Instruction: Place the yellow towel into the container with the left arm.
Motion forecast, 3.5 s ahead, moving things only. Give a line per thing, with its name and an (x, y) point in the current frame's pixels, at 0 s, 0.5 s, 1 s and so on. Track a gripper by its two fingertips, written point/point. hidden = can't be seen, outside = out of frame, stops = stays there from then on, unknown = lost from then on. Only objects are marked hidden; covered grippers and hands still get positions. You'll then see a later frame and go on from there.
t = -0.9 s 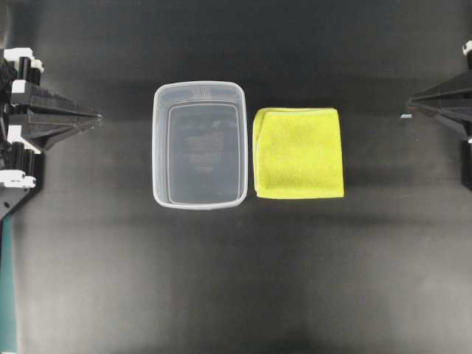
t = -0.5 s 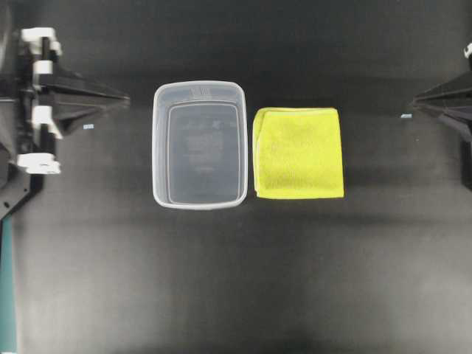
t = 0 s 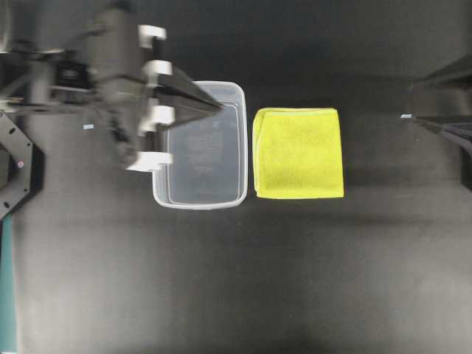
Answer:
yellow towel: (299, 153) (299, 153) (299, 152) (303, 144) (307, 137) (277, 137) (240, 138) (204, 139)
robot's left gripper: (218, 102)/(218, 108) (297, 89)/(298, 139) (306, 115)/(305, 164) (303, 134)/(302, 167) (321, 137)/(321, 145) (226, 105)/(226, 115) (200, 120)/(200, 128) (197, 120)/(197, 144)
robot's right gripper: (421, 123)/(418, 80) (456, 119)/(451, 58) (463, 118)/(457, 56) (467, 117)/(461, 55) outside/(467, 52) outside stops

